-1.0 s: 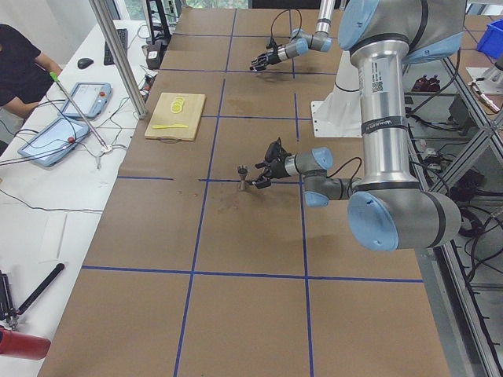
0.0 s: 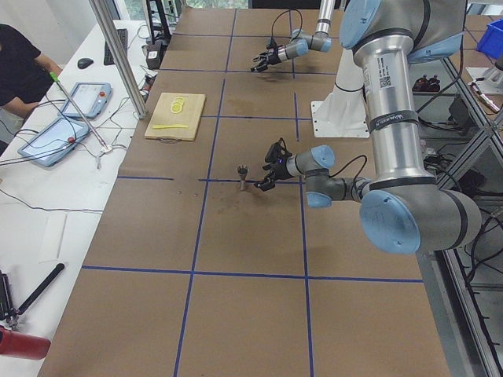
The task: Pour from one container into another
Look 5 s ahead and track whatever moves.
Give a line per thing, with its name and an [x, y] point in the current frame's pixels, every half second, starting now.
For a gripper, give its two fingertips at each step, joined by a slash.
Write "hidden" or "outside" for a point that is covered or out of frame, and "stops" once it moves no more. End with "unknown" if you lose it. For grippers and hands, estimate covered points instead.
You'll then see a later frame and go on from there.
robot's left gripper: [255, 185]/[263, 170] [257, 183]/[266, 167] [260, 178]/[268, 162] [261, 175]/[270, 159] [263, 174]/[272, 158] [267, 165]/[277, 148] [254, 144]/[265, 128] [225, 145]/[240, 130] [217, 145]/[232, 131] [199, 156]/[216, 143] [166, 175]/[184, 160]
robot's right gripper: [250, 70]/[251, 63] [250, 71]/[252, 62] [250, 70]/[252, 61] [253, 68]/[255, 60] [263, 65]/[264, 56] [273, 58]/[272, 50] [275, 54]/[273, 46] [270, 48]/[270, 40] [259, 29]/[259, 21] [251, 18]/[249, 10] [250, 10]/[247, 2]

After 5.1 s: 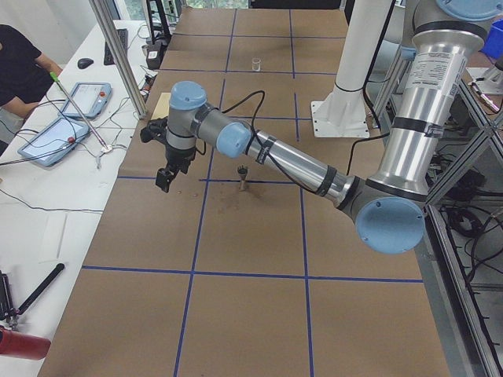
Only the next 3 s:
robot's left gripper: [165, 187]/[183, 170] [185, 233]/[198, 209] [200, 259]/[210, 232] [204, 263]/[213, 236] [205, 264]/[214, 237] stops

